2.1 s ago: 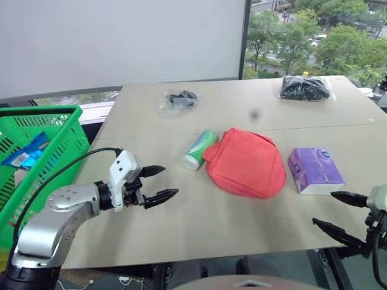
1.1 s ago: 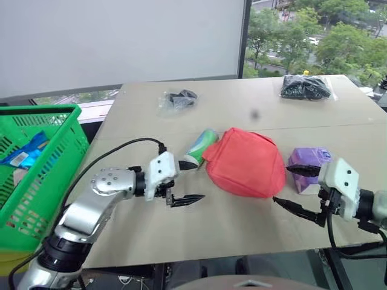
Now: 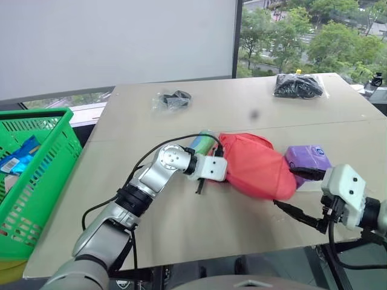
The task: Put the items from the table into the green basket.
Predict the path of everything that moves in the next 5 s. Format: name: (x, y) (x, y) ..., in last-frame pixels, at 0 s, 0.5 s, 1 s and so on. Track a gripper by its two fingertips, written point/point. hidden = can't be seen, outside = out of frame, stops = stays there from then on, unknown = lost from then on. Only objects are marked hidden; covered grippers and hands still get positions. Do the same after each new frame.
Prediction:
red fabric pouch: (254, 166) (203, 127) (149, 100) (142, 110) (136, 120) (132, 124) (135, 122) (150, 115) (146, 116) (120, 127) (82, 147)
green cylindrical can: (197, 150) (200, 150) (202, 149) (197, 149) (192, 149) (183, 136) (100, 94) (8, 88) hidden hidden hidden
purple tissue pack: (312, 168) (314, 169) (316, 171) (312, 169) (309, 168) (306, 166) (307, 169) (320, 177) (317, 174) (303, 166) (280, 157)
left gripper: (233, 164)/(233, 173) (193, 124)/(194, 131) (153, 99)/(156, 106) (165, 117)/(174, 126) (176, 136)/(193, 146) (173, 137)/(189, 146) (91, 100)/(112, 105) (0, 98)/(27, 103) (86, 113)/(109, 120) (225, 126)/(238, 136) (252, 123)/(264, 133)
right gripper: (289, 170)/(273, 201) (278, 157)/(263, 190) (271, 150)/(256, 183) (278, 153)/(262, 185) (285, 156)/(267, 186) (284, 155)/(266, 186) (258, 138)/(243, 175) (242, 129)/(232, 171) (266, 133)/(253, 171) (310, 144)/(288, 175) (328, 157)/(302, 188)

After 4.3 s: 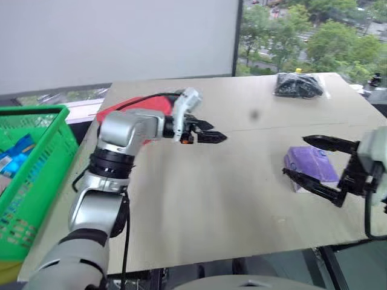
red fabric pouch: (135, 119) (97, 139) (60, 159) (45, 167) (46, 166) (47, 164) (46, 165) (47, 164) (47, 163) (84, 145) (121, 126)
purple tissue pack: (311, 169) (289, 161) (267, 152) (259, 149) (259, 149) (261, 148) (261, 147) (262, 147) (264, 147) (215, 117) (167, 87)
left gripper: (214, 127)/(227, 138) (241, 124)/(254, 134) (268, 122)/(280, 131) (272, 128)/(282, 136) (260, 131)/(269, 139) (259, 135)/(267, 143) (256, 135)/(264, 143) (253, 136)/(260, 144) (257, 147)/(264, 152) (210, 124)/(218, 127) (163, 101)/(172, 102)
right gripper: (302, 138)/(282, 170) (320, 151)/(297, 183) (339, 165)/(311, 196) (346, 173)/(316, 204) (344, 175)/(314, 207) (340, 174)/(310, 205) (338, 174)/(308, 205) (335, 175)/(305, 206) (334, 177)/(304, 208) (311, 155)/(286, 187) (288, 133)/(268, 166)

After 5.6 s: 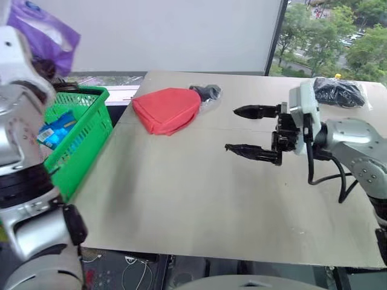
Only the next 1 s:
red fabric pouch: (167, 110) (177, 109) (184, 109)
purple tissue pack: (41, 37) (0, 74) (40, 149)
left gripper: (38, 63)/(51, 65) outside (0, 79)/(27, 85)
right gripper: (233, 111)/(225, 147) (217, 109)/(212, 147) (229, 113)/(223, 149)

